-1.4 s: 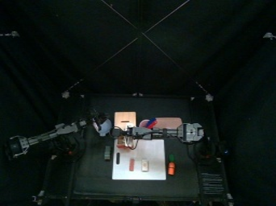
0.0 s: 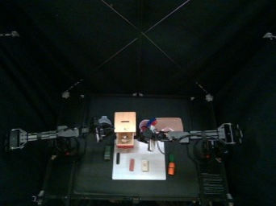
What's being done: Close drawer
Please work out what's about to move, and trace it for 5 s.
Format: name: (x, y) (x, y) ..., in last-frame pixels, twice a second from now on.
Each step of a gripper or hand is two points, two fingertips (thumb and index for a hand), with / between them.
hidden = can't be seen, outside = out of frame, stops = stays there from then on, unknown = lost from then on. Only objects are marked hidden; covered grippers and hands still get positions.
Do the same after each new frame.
robot's left gripper: (113, 125)/(114, 131) (114, 134)/(114, 141) (114, 134)/(113, 141) (114, 134)/(113, 141) (114, 134)/(113, 141) (113, 134)/(113, 141) (113, 134)/(113, 141) (113, 134)/(113, 141) (113, 135)/(113, 141) (113, 134)/(113, 140) (115, 121)/(116, 124)
robot's right gripper: (137, 141)/(137, 140) (151, 140)/(151, 139) (153, 140)/(153, 139) (153, 140)/(153, 139) (153, 140)/(153, 139) (153, 140)/(153, 139) (153, 140)/(153, 139) (153, 140)/(153, 139) (153, 141)/(153, 139) (151, 144)/(151, 143) (142, 147)/(142, 146)

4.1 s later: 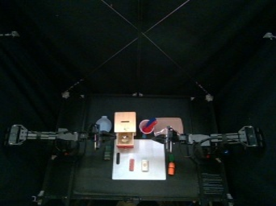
wooden drawer with red front: (125, 140) (125, 140) (125, 140) (125, 140) (125, 140) (125, 140) (125, 140) (125, 138) (124, 134) stops
hand on the left: outside outside outside outside outside (90, 199)/(96, 193) (92, 200)/(98, 195) (92, 199)/(99, 195) (93, 199)/(100, 194) (95, 199)/(103, 194) (96, 201)/(104, 195)
robot's left gripper: (113, 135)/(113, 141) (113, 132)/(113, 138) (116, 120)/(117, 123) (121, 113)/(122, 116) (128, 106)/(128, 109) (127, 107)/(128, 110) (127, 110)/(128, 112) (127, 109)/(128, 112) (128, 108)/(128, 111) (129, 107)/(130, 110) (133, 110)/(133, 113)
robot's right gripper: (153, 141)/(153, 140) (150, 144)/(150, 143) (140, 149)/(140, 148) (137, 153)/(137, 152) (134, 157)/(134, 156) (127, 158)/(127, 158) (123, 156)/(123, 156) (123, 148)/(123, 148) (122, 142)/(122, 141) (121, 141)/(121, 141) (120, 147)/(120, 147)

